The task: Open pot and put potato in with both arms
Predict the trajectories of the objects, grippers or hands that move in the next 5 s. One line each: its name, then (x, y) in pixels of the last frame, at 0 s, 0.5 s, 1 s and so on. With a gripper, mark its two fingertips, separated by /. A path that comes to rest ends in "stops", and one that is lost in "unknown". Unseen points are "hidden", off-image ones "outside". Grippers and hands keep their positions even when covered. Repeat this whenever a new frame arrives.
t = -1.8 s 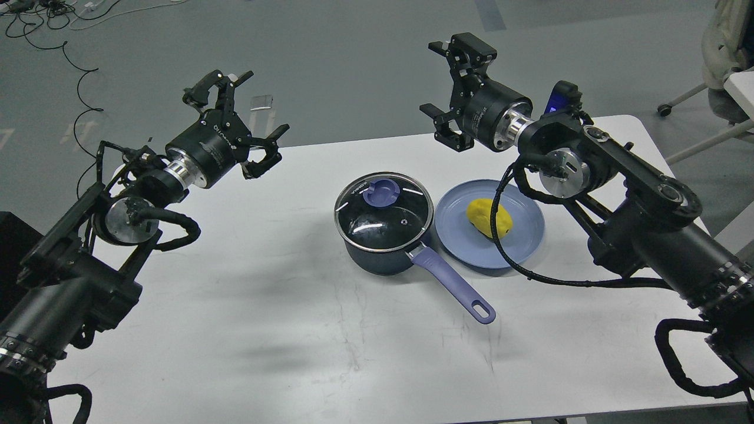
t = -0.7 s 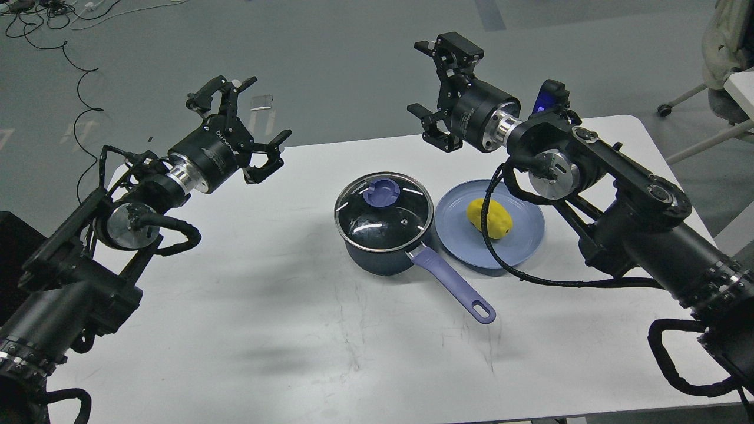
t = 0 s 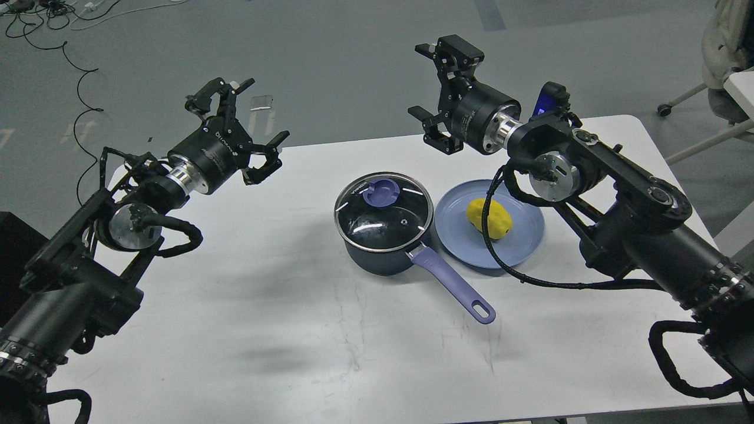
robot's left gripper: (250, 78)/(285, 125) (247, 77)/(279, 125) (245, 59)/(277, 108) (286, 18)/(280, 48) (395, 118)/(360, 85) (436, 152)/(401, 106) (446, 166)/(413, 114) (433, 183)/(403, 134) (428, 197)/(400, 154) (426, 204)/(399, 162) (425, 205)/(396, 167)
robot's right gripper: (415, 47)/(407, 104) (414, 47)/(407, 105) (419, 44)/(412, 102) (433, 43)/(424, 101) (463, 44)/(450, 101) (494, 46)/(478, 102) (500, 43)/(483, 99) (517, 53)/(498, 107) (549, 67)/(525, 118) (555, 74)/(530, 124) (556, 81)/(532, 130)

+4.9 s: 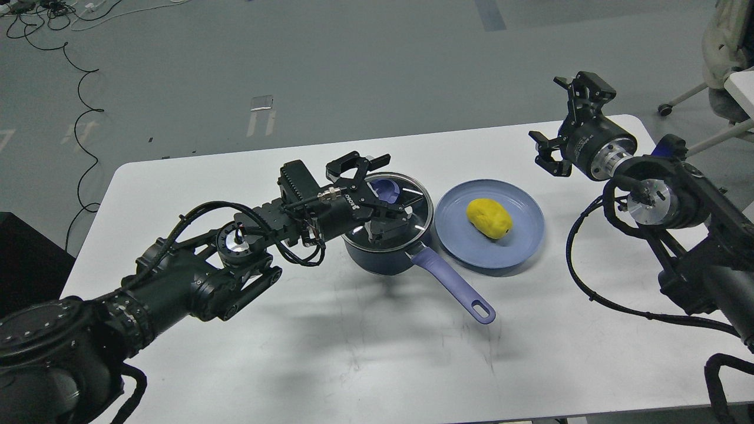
glass lid with blue knob: (384, 212) (384, 212) (384, 212) (384, 212) (384, 212) (382, 209) (360, 186) (298, 162) (269, 210) (245, 250) (243, 251)
robot's left gripper: (426, 205)/(397, 166) (417, 211)/(389, 173) (408, 215)/(379, 181) (405, 206)/(377, 176) (404, 205)/(384, 183) (403, 200)/(388, 184) (399, 178)/(383, 162) (290, 158)/(271, 147) (258, 206)/(240, 198) (261, 236)/(237, 226) (258, 239)/(221, 227)

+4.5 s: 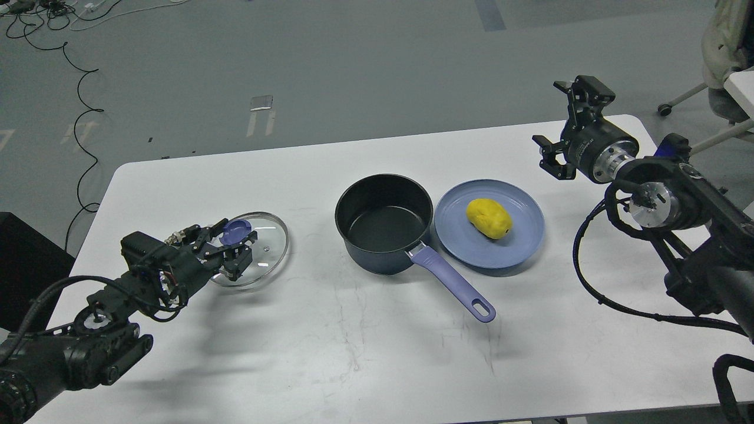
yellow potato: (489, 218) (489, 218) (489, 218) (489, 218) (489, 218) (487, 218) (482, 219) (473, 217) (435, 186) (410, 183) (397, 199)
robot's left gripper: (261, 239)/(235, 227) (257, 238)/(220, 227) (200, 78)/(177, 100) (208, 35)/(221, 86) (203, 46)/(216, 96) (188, 51)/(202, 101) (190, 58)/(203, 107) (191, 60)/(203, 108) (195, 57)/(208, 106) (193, 53)/(205, 103) (192, 50)/(206, 100)
robot's right gripper: (554, 82)/(533, 131) (542, 68)/(524, 119) (468, 114)/(500, 128) (468, 189)/(504, 179) (475, 219)/(509, 207) (471, 223)/(497, 213) (471, 228)/(497, 216) (465, 230)/(481, 222) (440, 186)/(455, 179) (383, 223)/(417, 201) (363, 194)/(399, 179)

